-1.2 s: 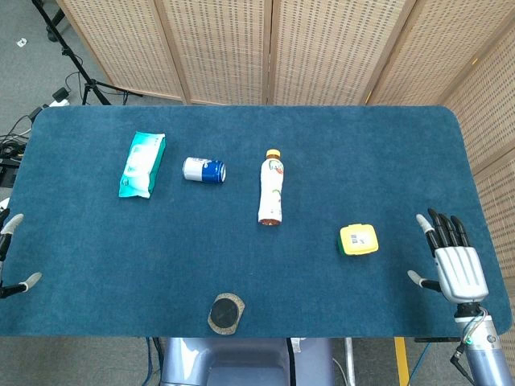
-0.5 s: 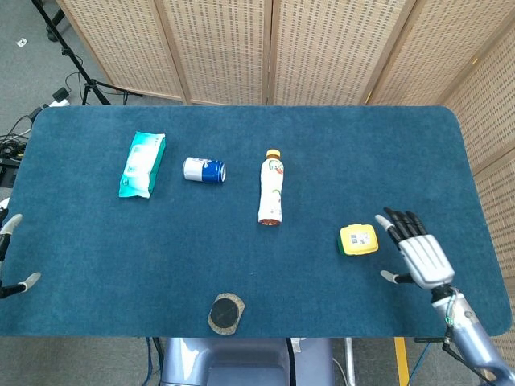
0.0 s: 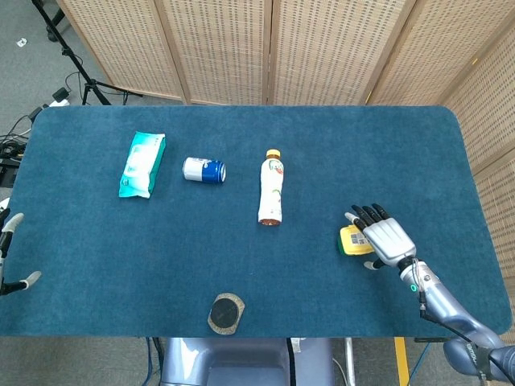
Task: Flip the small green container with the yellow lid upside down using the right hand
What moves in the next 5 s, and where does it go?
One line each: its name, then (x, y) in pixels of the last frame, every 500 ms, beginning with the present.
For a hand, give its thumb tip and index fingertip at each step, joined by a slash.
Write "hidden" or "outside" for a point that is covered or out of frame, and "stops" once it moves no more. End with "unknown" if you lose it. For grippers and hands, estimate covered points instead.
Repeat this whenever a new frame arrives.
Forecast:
green container with yellow lid: (357, 240) (357, 240) (356, 239) (350, 237) (344, 233) (351, 231) (355, 236) stops
right robot hand: (365, 264)/(346, 214) (358, 260)/(340, 217) (351, 257)/(336, 223) (344, 252)/(335, 220) (332, 245)/(339, 216) (341, 244)/(351, 211) (351, 258)/(357, 207) (360, 262)/(358, 210) (361, 261)/(351, 213) (357, 250)/(350, 213) (349, 247)/(347, 218)

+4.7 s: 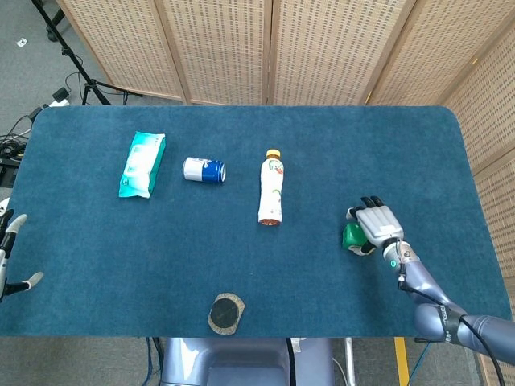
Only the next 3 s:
green container with yellow lid: (360, 237) (359, 237) (351, 233) (343, 229) (337, 235) (340, 241) (345, 246)
right robot hand: (350, 248)/(348, 216) (349, 247)/(347, 219) (340, 245)/(339, 217) (335, 240)/(336, 211) (332, 245)/(334, 217) (337, 251)/(341, 206) (353, 248)/(357, 196)

